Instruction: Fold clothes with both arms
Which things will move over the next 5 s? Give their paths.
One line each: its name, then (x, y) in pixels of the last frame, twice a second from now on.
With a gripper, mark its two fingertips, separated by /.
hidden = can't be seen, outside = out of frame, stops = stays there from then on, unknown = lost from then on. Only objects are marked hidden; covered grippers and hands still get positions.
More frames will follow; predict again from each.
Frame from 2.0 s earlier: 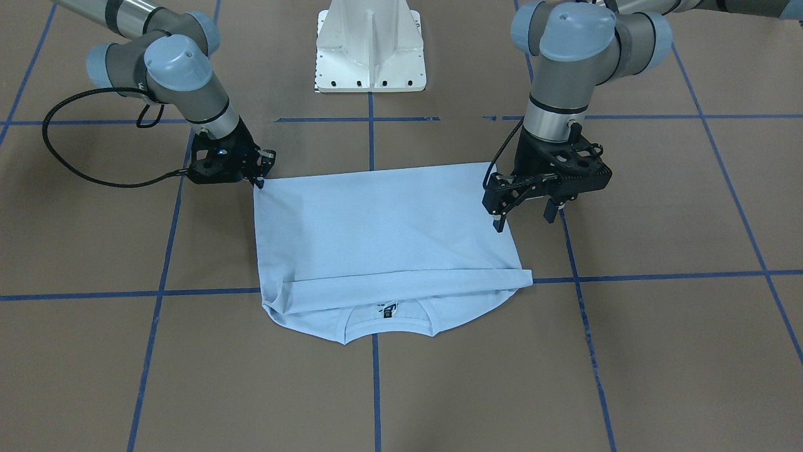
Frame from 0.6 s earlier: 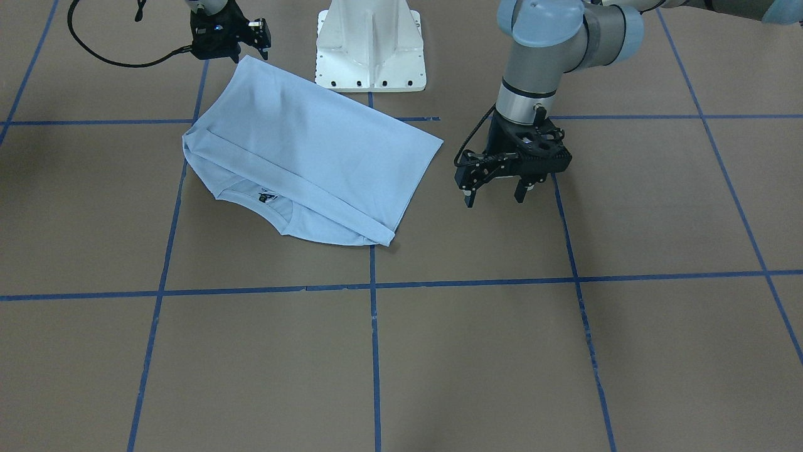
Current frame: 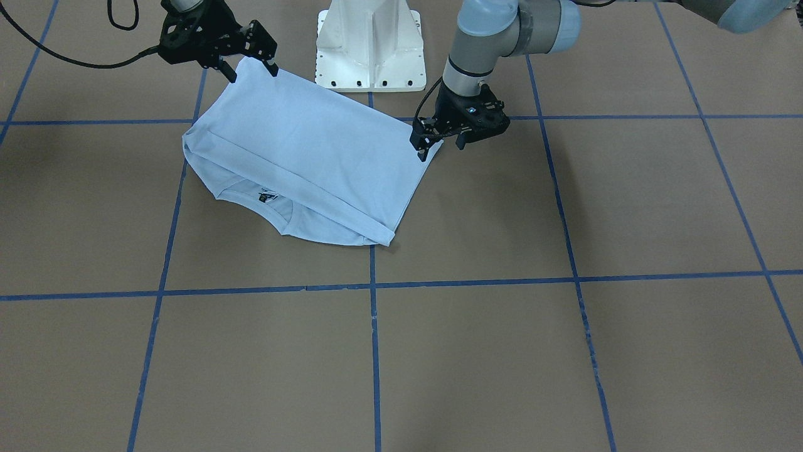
light blue t-shirt: (310, 156) (310, 156) (310, 156) (310, 156) (310, 156) (314, 160) (325, 171) (337, 186) (356, 221) (376, 256) (384, 271)
robot's left gripper: (458, 150)/(422, 160) (450, 140)/(422, 156) (447, 136)/(422, 152) (440, 129)/(417, 144) (436, 135)/(422, 144) (429, 141)/(428, 142) (437, 156)/(437, 156) (456, 208)/(455, 208) (473, 281)/(472, 281) (471, 355)/(470, 355) (497, 374)/(474, 379)
robot's right gripper: (276, 75)/(237, 81) (273, 92)/(235, 97) (272, 95)/(234, 100) (272, 95)/(234, 101) (272, 96)/(233, 101) (271, 97)/(233, 102) (270, 100)/(232, 104) (269, 103)/(230, 107) (273, 117)/(235, 120) (279, 126)/(240, 128) (293, 132)/(253, 135)

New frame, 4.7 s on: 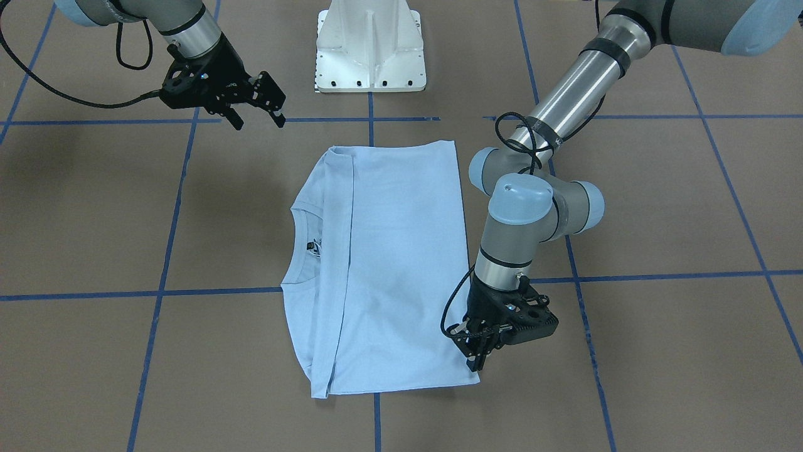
robot's left gripper: (475, 367)/(472, 368) (522, 367)/(485, 373) (569, 299)/(522, 303) (576, 255)/(528, 257) (577, 250)/(530, 252) (577, 251)/(530, 253) (578, 252)/(531, 255) (579, 253)/(532, 256) (577, 253)/(530, 256) stops
robot's right gripper: (282, 126)/(244, 129) (298, 144)/(258, 148) (336, 158)/(292, 168) (368, 151)/(331, 170) (372, 162)/(349, 180) (361, 161)/(345, 177) (352, 160)/(341, 170) (354, 159)/(345, 168) (357, 157)/(348, 166) (353, 159)/(347, 165) (350, 162)/(349, 163)

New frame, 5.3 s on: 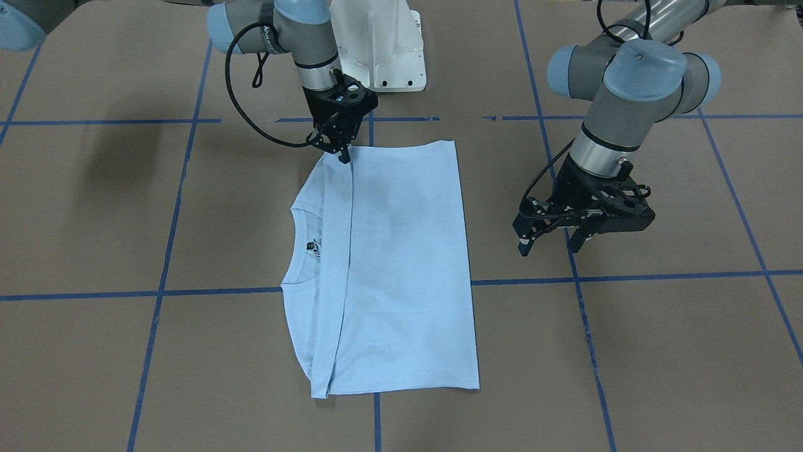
light blue t-shirt: (384, 271) (376, 265) (369, 258) stops
robot's left gripper: (570, 251)/(523, 253) (567, 250)/(521, 253) (569, 253)/(523, 256) (566, 253)/(520, 256) (530, 211)/(490, 215) (464, 141)/(433, 152) (445, 122)/(417, 137) (439, 123)/(412, 136) (436, 129)/(413, 141) (424, 134)/(419, 137) (418, 130)/(417, 131)
robot's right gripper: (345, 162)/(345, 162) (311, 157)/(310, 157) (281, 144)/(281, 144) (304, 140)/(274, 148) (320, 134)/(277, 148) stops

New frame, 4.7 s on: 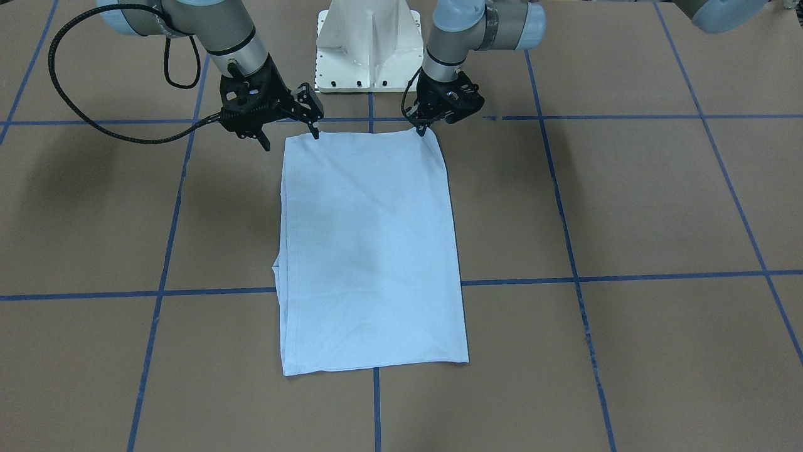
light blue t-shirt: (369, 252) (368, 251) (368, 250) (368, 250) (368, 250) (368, 250) (368, 250) (368, 249) (369, 246) (376, 214) (379, 215)
robot's left gripper: (421, 134)/(420, 134) (416, 127)/(415, 128) (413, 125)/(411, 126) (411, 125)/(410, 125) (411, 125)/(410, 125) (411, 125)/(409, 125) (411, 125)/(410, 126) (410, 125)/(409, 126) (410, 115)/(409, 115) (410, 84)/(409, 85) (415, 77)/(413, 77)
robot's right gripper: (316, 137)/(271, 149) (320, 134)/(277, 142) (329, 135)/(292, 128) (318, 144)/(284, 133) (318, 145)/(284, 134) (314, 147)/(287, 138) (311, 148)/(295, 142) (309, 147)/(308, 147) (315, 141)/(314, 141) (308, 110)/(307, 110) (316, 109)/(315, 109)

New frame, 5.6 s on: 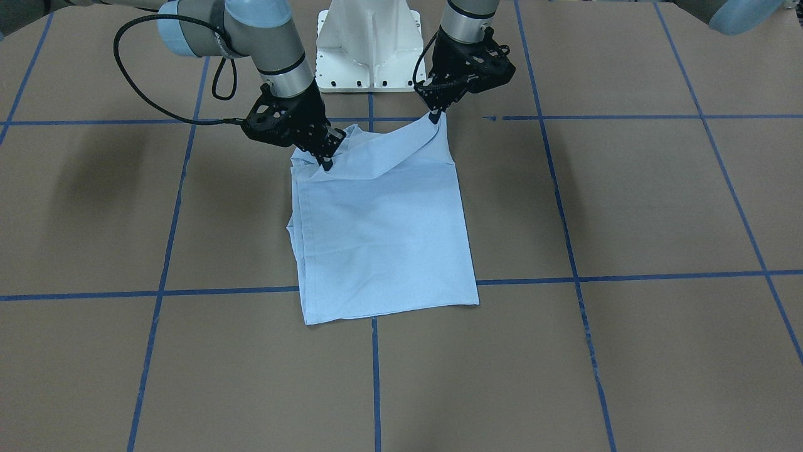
light blue t-shirt: (381, 222) (384, 238) (386, 249) stops
robot's left gripper: (435, 124)/(434, 124) (446, 182)/(445, 182) (463, 245)/(460, 247) (487, 289)/(465, 301) (496, 275)/(458, 290) (510, 259)/(472, 272) stops
robot's right gripper: (328, 169)/(327, 169) (331, 217)/(330, 217) (342, 260)/(341, 260) (333, 294)/(312, 285) (358, 277)/(313, 266) (388, 218)/(342, 221) (393, 191)/(355, 201) (386, 187)/(364, 194) (374, 184)/(366, 187) stops

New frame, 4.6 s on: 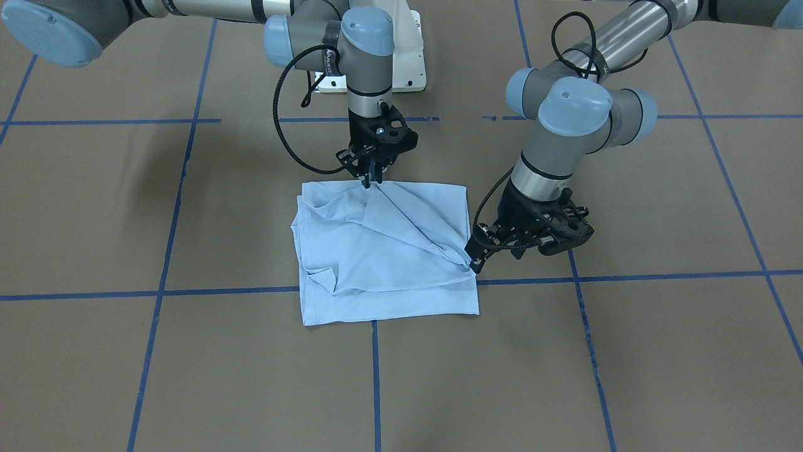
robot's left gripper: (513, 258)/(475, 270) (513, 258)/(475, 270) (512, 258)/(475, 270) (510, 257)/(471, 270) (509, 258)/(471, 270) (519, 258)/(480, 269) (638, 271)/(585, 273) outside/(775, 253) outside outside outside
robot's right gripper: (378, 182)/(366, 186) (373, 186)/(365, 189) (367, 195)/(367, 195) (333, 240)/(332, 240) (324, 271)/(319, 272) (327, 284)/(283, 296) (224, 314)/(161, 334) outside outside outside outside

